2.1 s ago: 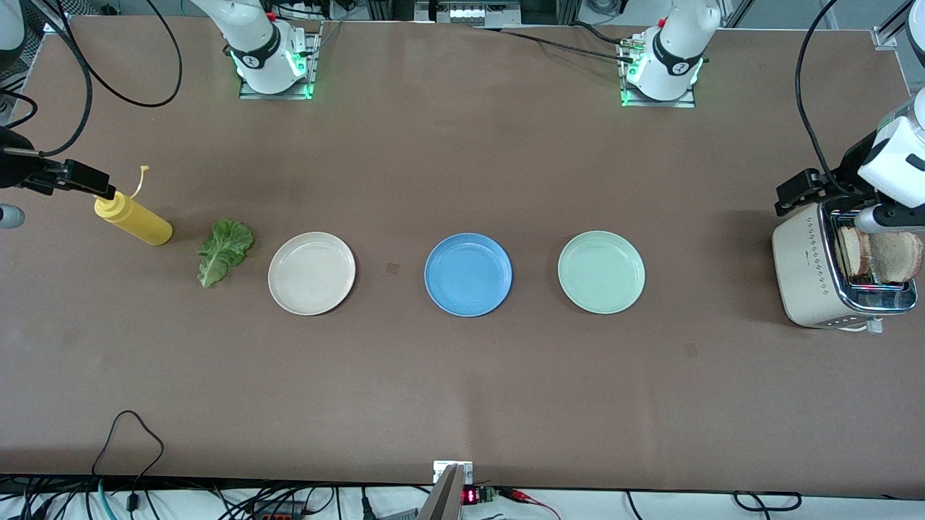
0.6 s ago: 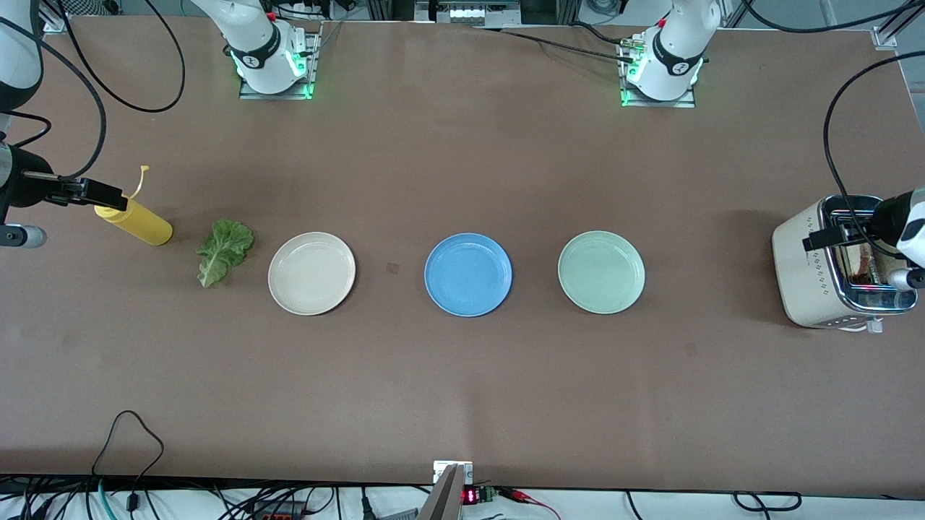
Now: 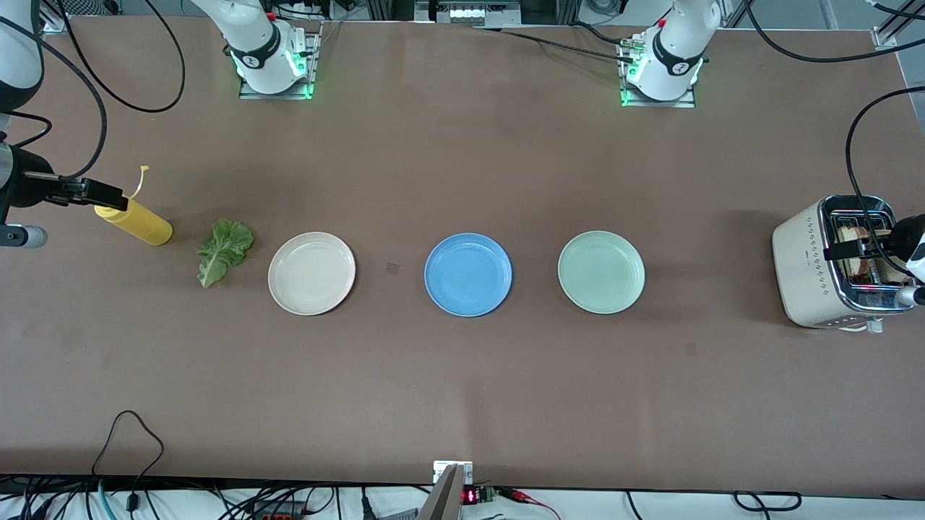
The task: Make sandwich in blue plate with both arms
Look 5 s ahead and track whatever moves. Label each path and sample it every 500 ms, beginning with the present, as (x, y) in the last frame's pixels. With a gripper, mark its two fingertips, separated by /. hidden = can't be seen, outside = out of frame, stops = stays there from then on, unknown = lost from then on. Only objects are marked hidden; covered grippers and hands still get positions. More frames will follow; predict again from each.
bread slice: (853, 253) (853, 253) (853, 253) (841, 250) (809, 241) (778, 233) (705, 231) (564, 249) (496, 264) (460, 265) (449, 267)
robot's left gripper: (824, 257)/(873, 253) (838, 259)/(884, 254) (837, 258)/(876, 254) (835, 248)/(856, 246) (842, 241)/(847, 240) (847, 218)/(852, 219) (704, 211)/(710, 212) (574, 227)/(578, 228) (495, 248)/(499, 248) (451, 243)/(456, 243) (448, 247)/(453, 247)
robot's right gripper: (69, 201)/(123, 205) (81, 207)/(133, 211) (103, 213)/(153, 216) (107, 218)/(157, 221) (118, 225)/(167, 228) (119, 228)/(166, 231) (120, 250)/(166, 255) (145, 269)/(186, 274) (173, 275)/(211, 280) (184, 277)/(221, 282) (193, 276)/(227, 280)

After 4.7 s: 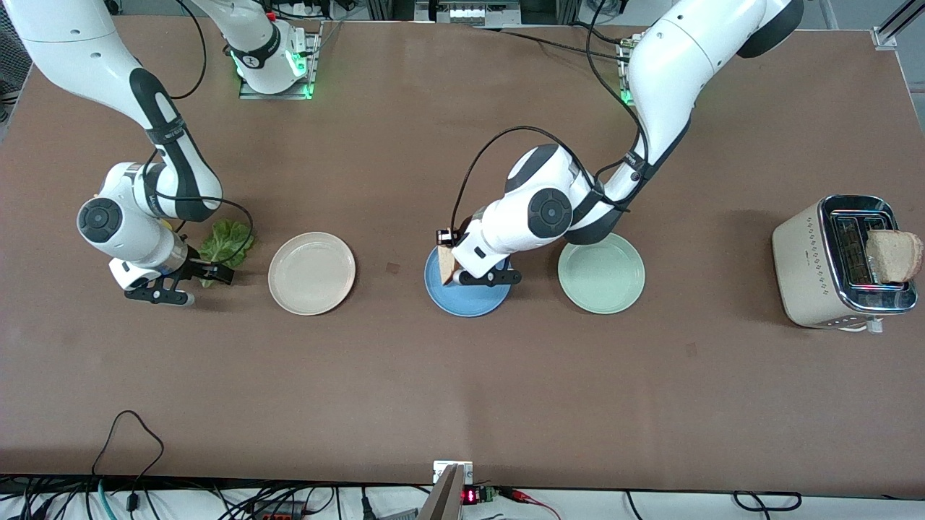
bread slice: (448, 264) (450, 269) (453, 275) (462, 278) (469, 279) stops
green lettuce leaf: (223, 251) (223, 250) (224, 248) (216, 241) (222, 232) (297, 231) (375, 253) (438, 272) (458, 281) (464, 278) (469, 275)
robot's left gripper: (446, 243)/(450, 244) (448, 249)/(452, 249) (451, 257)/(454, 257) (458, 270)/(479, 267) (481, 283)/(517, 278) (553, 291)/(596, 288) (660, 303)/(710, 298) (729, 292)/(785, 290) (802, 252)/(860, 249) (781, 219)/(837, 218) (782, 219)/(838, 218)
robot's right gripper: (189, 277)/(226, 281) (202, 278)/(222, 280) (211, 279)/(213, 279) (202, 281)/(204, 281) (191, 262)/(193, 263) (264, 257)/(265, 258) (347, 263)/(347, 264) (408, 279)/(409, 280) (425, 286)/(426, 287) (437, 280)/(437, 283) (425, 268)/(431, 297)

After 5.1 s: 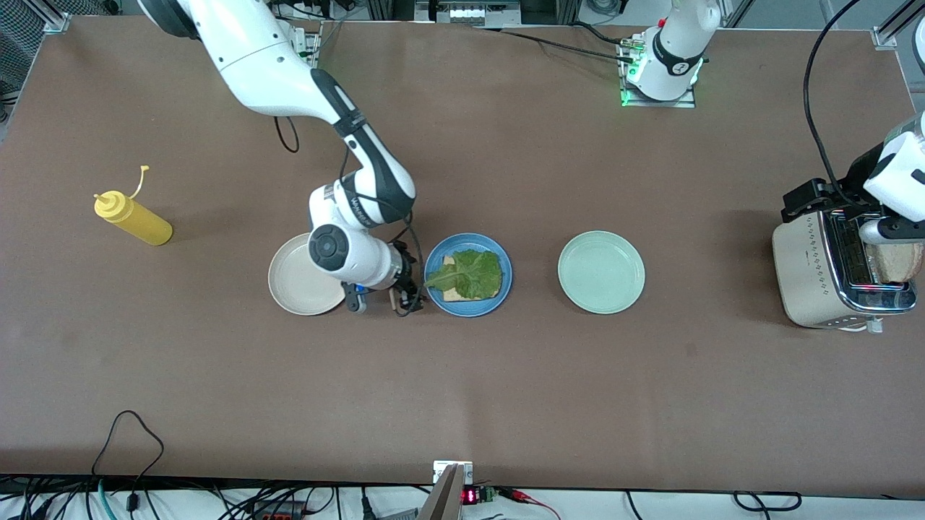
robot's right gripper: (412, 264)/(422, 298) (341, 259)/(362, 293) (263, 249)/(296, 277) (217, 231)/(258, 249) (163, 205)/(210, 214) (106, 184)/(152, 179) (60, 176)/(104, 158) (48, 181)/(91, 158) (35, 191)/(70, 159) (60, 208)/(81, 171) (80, 213)/(96, 176)

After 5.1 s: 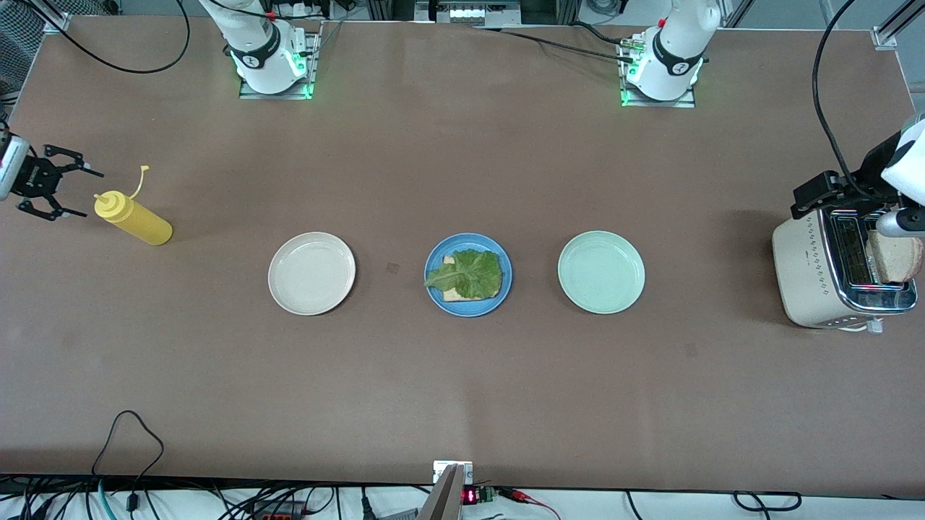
yellow squeeze bottle: (134, 218) (134, 218) (134, 218) (134, 218) (134, 218) (137, 218) (139, 218) (133, 221) (96, 217) (102, 216) (171, 221)
robot's right gripper: (88, 214)/(103, 178) (118, 222)/(133, 188) (116, 229)/(132, 195) (128, 230)/(144, 197) (133, 238)/(150, 205) (149, 243)/(164, 210) (158, 240)/(168, 218) (156, 242)/(164, 220) (117, 240)/(125, 217) (107, 237)/(115, 210) (146, 250)/(155, 221)

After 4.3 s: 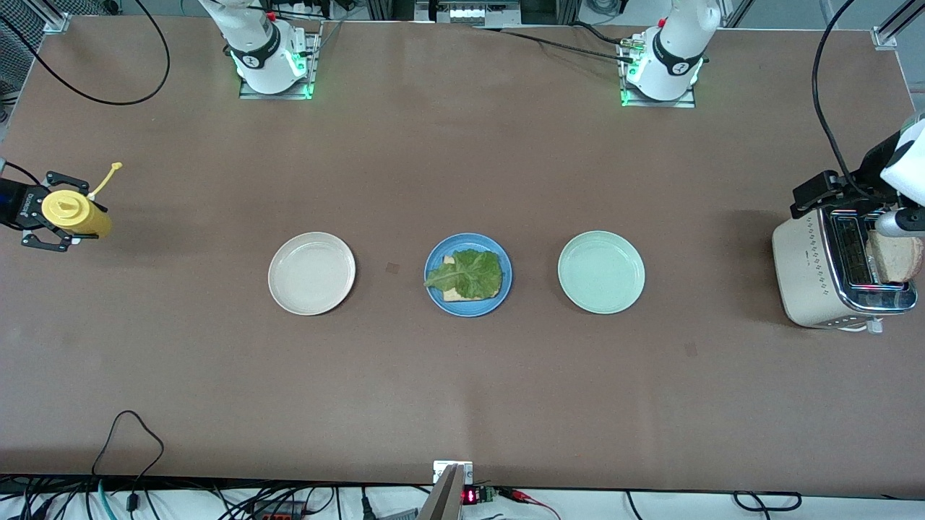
yellow squeeze bottle: (75, 214) (144, 219) (212, 224) (280, 229) (348, 221) (380, 224) (385, 233) (383, 234) (337, 241) (238, 237) (144, 211)
robot's left gripper: (794, 216)/(853, 214) (794, 216)/(853, 214) (794, 216)/(853, 214) (794, 216)/(852, 215) (794, 217)/(853, 215) (796, 218)/(854, 216) (795, 218)/(853, 217) (792, 221)/(850, 219) (791, 221)/(848, 220) (790, 223)/(847, 221) (813, 247)/(869, 242)
robot's right gripper: (104, 238)/(112, 212) (129, 244)/(137, 215) (188, 252)/(198, 223) (256, 247)/(270, 220) (328, 232)/(340, 209) (370, 239)/(378, 217) (366, 250)/(373, 228) (364, 251)/(372, 229) (319, 263)/(330, 238) (216, 255)/(227, 226) (151, 234)/(157, 205)

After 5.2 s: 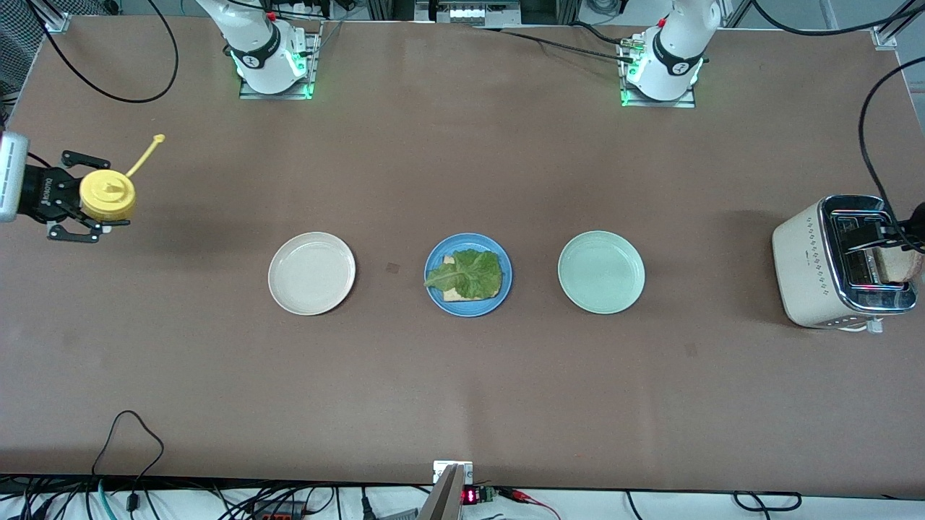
bread slice: (895, 256) (895, 256) (895, 256) (895, 256) (895, 256) (892, 257) (901, 244) (847, 230) (729, 232) (603, 249) (539, 256)
yellow squeeze bottle: (107, 195) (116, 201) (126, 207) (135, 211) (141, 214) (148, 215) stops
robot's left gripper: (843, 250)/(897, 248) (868, 247)/(918, 248) (887, 243)/outside (880, 244)/(924, 250) (878, 247)/(907, 251) (890, 251)/(897, 252) outside (884, 217)/(889, 219) (746, 224)/(749, 225) (603, 245)/(607, 245) (512, 255)/(516, 255)
robot's right gripper: (134, 224)/(138, 195) (132, 223)/(135, 197) (155, 228)/(158, 205) (160, 230)/(164, 208) (166, 231)/(170, 210) (173, 231)/(176, 211) (169, 237)/(174, 205) (166, 238)/(171, 203) (154, 233)/(161, 197) (142, 231)/(149, 195) (97, 242)/(108, 206)

